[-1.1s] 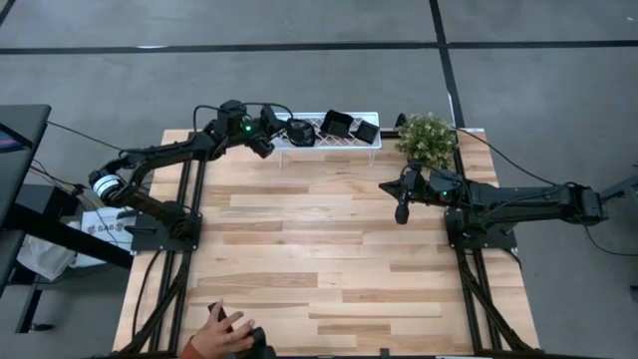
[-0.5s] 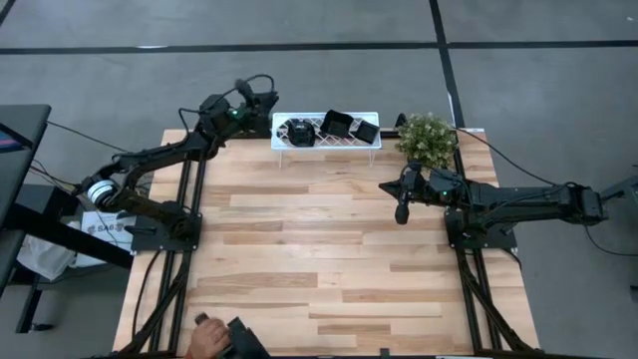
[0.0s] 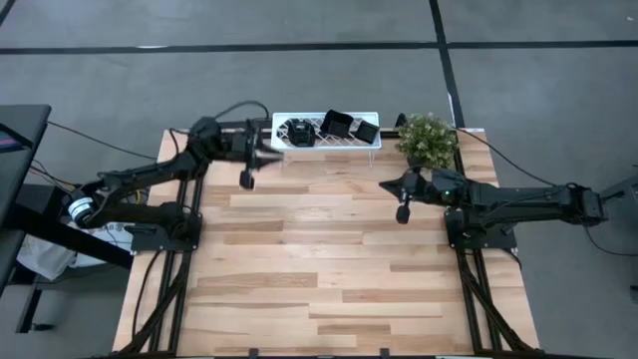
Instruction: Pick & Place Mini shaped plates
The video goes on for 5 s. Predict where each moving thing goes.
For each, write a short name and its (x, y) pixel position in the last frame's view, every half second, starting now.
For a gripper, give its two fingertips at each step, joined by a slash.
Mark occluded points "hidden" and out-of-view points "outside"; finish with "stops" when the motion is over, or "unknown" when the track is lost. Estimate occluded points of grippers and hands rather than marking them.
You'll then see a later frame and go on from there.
robot's left gripper: (281, 151)/(280, 155) (261, 195)/(261, 198) (244, 192)/(244, 195) (232, 180)/(232, 184) (233, 185)/(232, 188) (232, 185)/(232, 188) (246, 190)/(246, 194) (248, 190)/(248, 193) (246, 189)/(247, 192) stops
robot's right gripper: (379, 184)/(379, 184) (392, 179)/(392, 179) (408, 184)/(408, 183) (403, 195)/(403, 195) (397, 196)/(397, 195) (397, 195)/(397, 195) (399, 186)/(399, 186) stops

